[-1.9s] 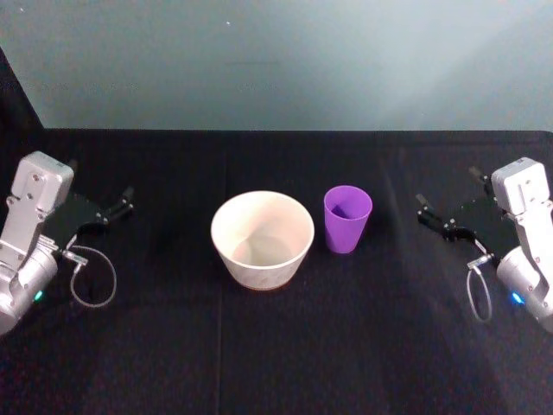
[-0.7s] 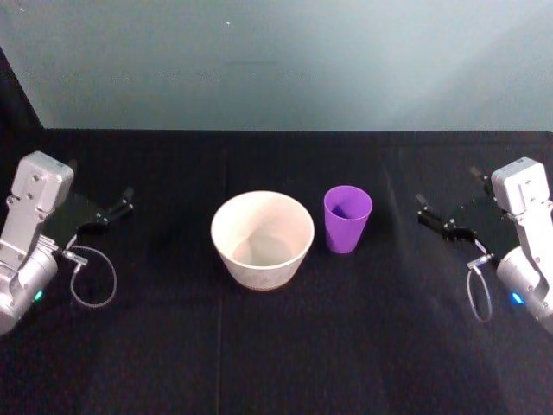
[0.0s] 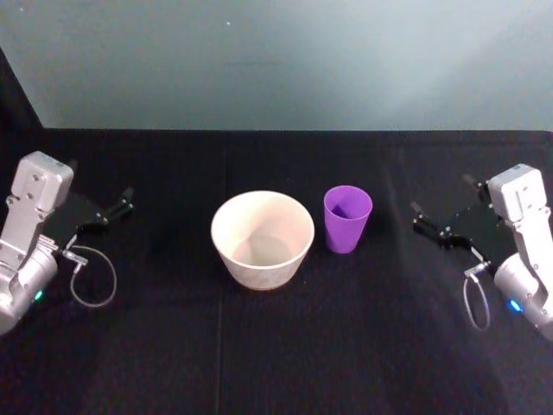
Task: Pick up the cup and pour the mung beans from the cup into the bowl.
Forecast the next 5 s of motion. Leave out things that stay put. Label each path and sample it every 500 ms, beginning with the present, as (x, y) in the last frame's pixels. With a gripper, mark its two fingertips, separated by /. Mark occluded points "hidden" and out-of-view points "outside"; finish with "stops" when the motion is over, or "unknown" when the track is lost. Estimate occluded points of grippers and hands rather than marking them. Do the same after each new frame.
purple plastic cup: (347, 219) (347, 219) (347, 219) (347, 219) (347, 219) (347, 219) (346, 218) (354, 190) (359, 164) stops
robot's right gripper: (415, 210)/(464, 182) (384, 237)/(428, 207) (352, 242)/(394, 212) (334, 234)/(375, 205) (324, 230)/(363, 202) (318, 228)/(357, 202) (323, 222)/(353, 202) (332, 193)/(363, 175) (335, 168)/(367, 149) stops

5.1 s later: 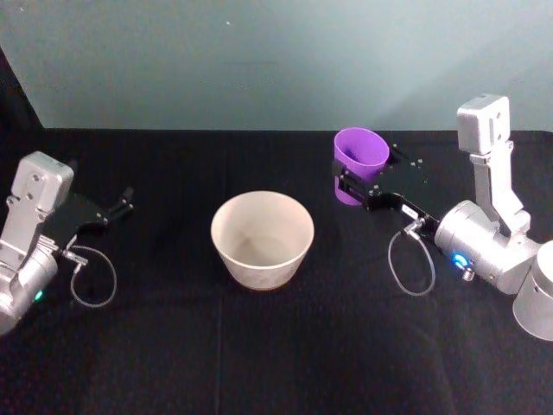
purple plastic cup: (359, 164) (359, 164) (359, 164) (359, 164) (359, 164) (359, 164) (359, 164) (358, 165) (345, 167) (321, 172) (306, 180)
robot's right gripper: (335, 168)/(367, 149) (335, 168)/(367, 149) (335, 168)/(367, 149) (335, 168)/(367, 149) (335, 168)/(367, 149) (335, 168)/(367, 149) (335, 168)/(367, 149) (335, 168)/(367, 149) (323, 173)/(354, 150) (302, 189)/(329, 157) (293, 197)/(313, 159)

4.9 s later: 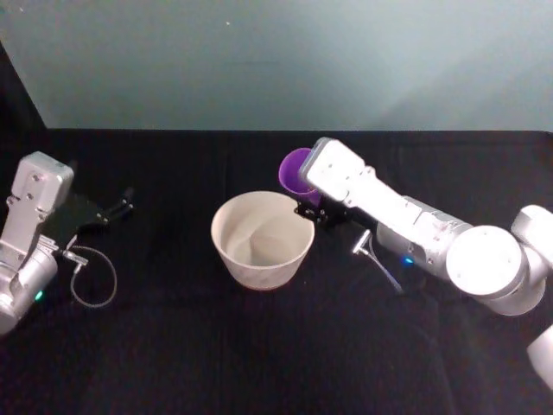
purple plastic cup: (308, 178) (299, 186) (296, 192) (297, 193) (296, 192) (291, 191) (287, 191) stops
mung beans: hidden hidden hidden hidden hidden hidden (269, 217) (268, 222) (265, 230) (264, 238) (263, 240)
robot's right gripper: (294, 196)/(316, 159) (289, 204)/(303, 164) (288, 211)/(294, 170) (287, 212)/(286, 173) (290, 212)/(282, 175) (283, 211)/(273, 175) (282, 211)/(272, 175) (282, 210)/(270, 174) stops

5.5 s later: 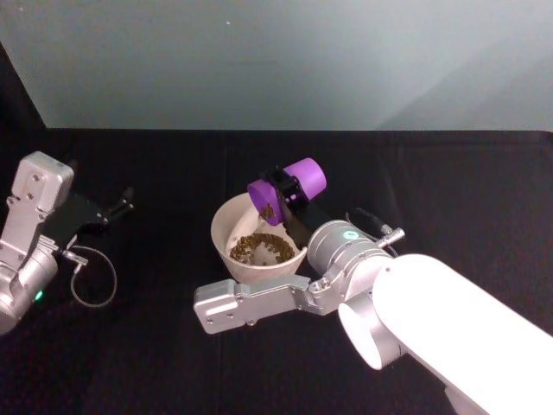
purple plastic cup: (285, 190) (288, 190) (283, 189) (284, 188) (285, 184) (294, 175) (315, 162) (335, 148) (345, 159) (347, 186) (350, 209)
robot's right gripper: (281, 210)/(267, 176) (284, 211)/(269, 176) (280, 210)/(264, 177) (283, 208)/(264, 178) (289, 203)/(263, 178) (289, 197)/(263, 173) (286, 183)/(289, 144) (314, 160)/(342, 123) (335, 159)/(369, 135) (327, 196)/(356, 179) (329, 211)/(357, 194)

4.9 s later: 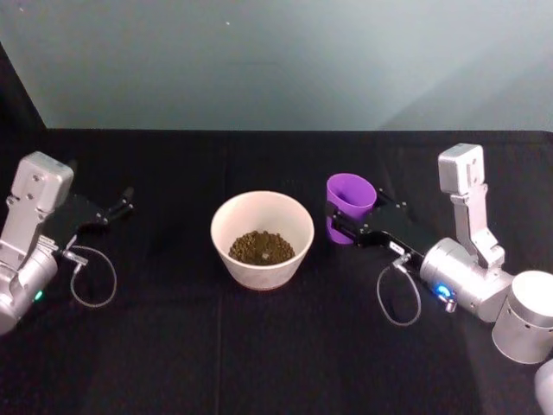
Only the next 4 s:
purple plastic cup: (349, 207) (353, 211) (351, 218) stops
robot's right gripper: (328, 209)/(356, 193) (332, 213)/(360, 197) (327, 216)/(365, 193) (333, 185)/(376, 158) (403, 148)/(454, 123) (410, 193)/(458, 173) stops

